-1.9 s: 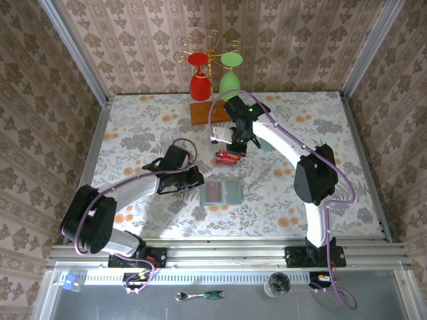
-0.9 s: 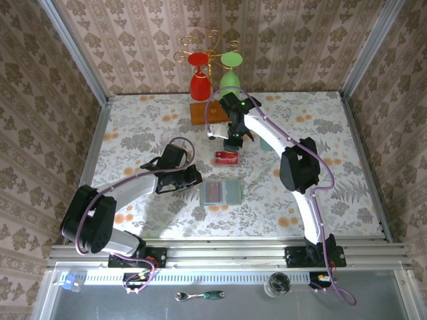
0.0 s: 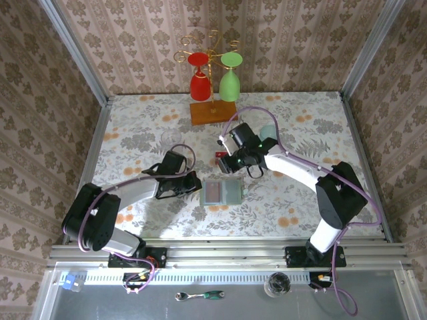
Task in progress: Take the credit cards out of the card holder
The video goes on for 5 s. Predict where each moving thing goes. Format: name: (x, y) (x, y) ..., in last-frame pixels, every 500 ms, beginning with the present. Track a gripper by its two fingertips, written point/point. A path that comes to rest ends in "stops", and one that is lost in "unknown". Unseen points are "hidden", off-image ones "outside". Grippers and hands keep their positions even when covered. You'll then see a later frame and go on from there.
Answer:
robot's left gripper: (201, 187)/(201, 187) (202, 192)/(202, 192) (201, 194)/(201, 194) (201, 194)/(201, 194) (201, 194)/(201, 194) (201, 194)/(201, 194) (200, 194)/(200, 194) (206, 187)/(208, 186) (208, 189)/(212, 187) (211, 190)/(214, 189) (214, 188)/(216, 186)
robot's right gripper: (221, 166)/(227, 162) (213, 179)/(219, 178) (212, 186)/(218, 187) (208, 189)/(214, 191) (210, 192)/(217, 193) (212, 191)/(219, 192) (215, 191)/(222, 193) (217, 190)/(222, 192) (218, 190)/(222, 192) (218, 190)/(222, 192) (221, 186)/(225, 188)

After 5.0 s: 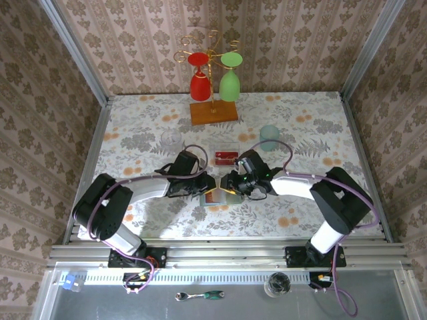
robot's left gripper: (214, 187)/(216, 186) (222, 184)/(224, 183) (231, 184)/(236, 182) (224, 181)/(229, 178) (207, 186)/(210, 184) (205, 190)/(206, 189) stops
robot's right gripper: (221, 186)/(225, 188) (230, 179)/(235, 181) (236, 179)/(241, 182) (234, 184)/(240, 187) (221, 186)/(226, 188) (216, 185)/(221, 186) (215, 187)/(220, 189) (215, 189)/(218, 190) (214, 189)/(217, 190) (213, 188)/(218, 190) (216, 189)/(221, 190)

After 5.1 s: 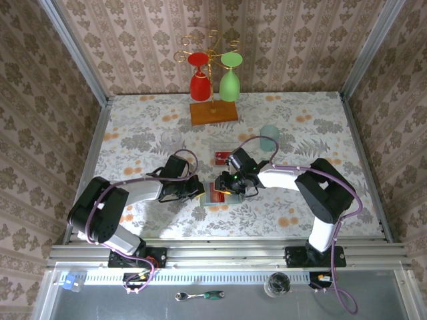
red credit card: (217, 192) (217, 192) (217, 192) (217, 192) (217, 192) (217, 192) (216, 192) (216, 192) (217, 191) (226, 189) (230, 183)
robot's right gripper: (216, 189)/(221, 190) (215, 185)/(220, 187) (217, 185)/(223, 187) (218, 187)/(224, 189) (217, 187)/(224, 189) (218, 189)/(224, 191) (219, 189)/(223, 190) (219, 189)/(221, 190) (221, 189)/(222, 189) (229, 185)/(229, 185) (233, 185)/(233, 185)

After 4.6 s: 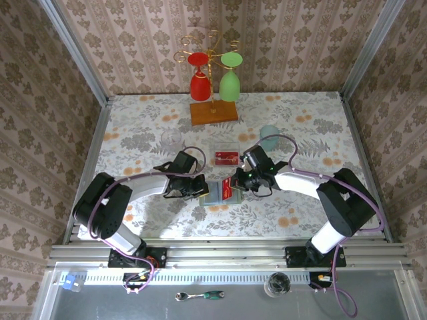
red credit card: (228, 188) (231, 182) (232, 174) (231, 164) (230, 155) (229, 152) (227, 154) stops
robot's left gripper: (207, 192)/(207, 192) (208, 190)/(208, 190) (207, 187)/(207, 187) (205, 188)/(205, 188) (202, 189)/(202, 189) stops
robot's right gripper: (231, 185)/(231, 185) (233, 183)/(233, 183) (237, 172)/(237, 172) (239, 165)/(239, 165) (230, 151)/(230, 151) (228, 148)/(228, 148) (228, 151)/(228, 148) (229, 152)/(230, 149) (222, 162)/(225, 159) (222, 169)/(227, 168) (215, 176)/(219, 176)

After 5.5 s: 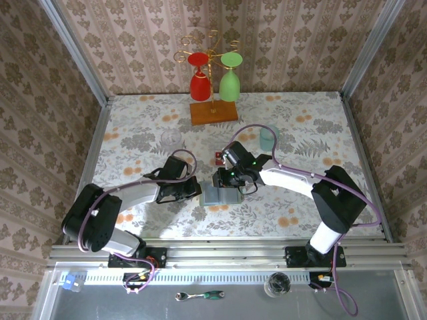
robot's right gripper: (215, 183)/(219, 183) (213, 186)/(218, 186) (211, 186)/(215, 187) (208, 189)/(215, 191) (209, 191)/(213, 192) (209, 192)/(214, 193) (211, 192)/(217, 193) (213, 192)/(219, 193) (217, 192)/(222, 193) stops

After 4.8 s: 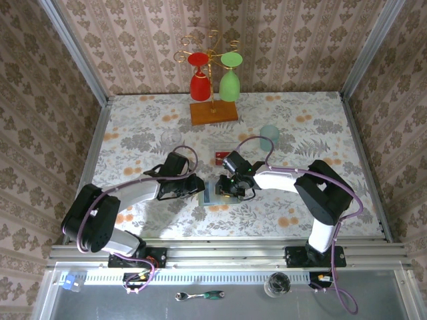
robot's left gripper: (201, 189)/(204, 188) (205, 189)/(210, 187) (209, 188)/(213, 186) (210, 188)/(213, 187) (211, 189)/(213, 187) (215, 188)/(217, 187) (223, 186)/(227, 185) (228, 187)/(232, 186) (225, 186)/(229, 185) (206, 184)/(209, 182) (203, 190)/(203, 189)
robot's right gripper: (218, 192)/(222, 193) (218, 192)/(223, 193) (219, 193)/(223, 194) (219, 193)/(223, 194) (218, 190)/(223, 191) (221, 182)/(226, 183) (231, 177)/(235, 179) (234, 176)/(239, 177) (232, 176)/(237, 178) (227, 184)/(232, 186) (219, 187)/(224, 188)

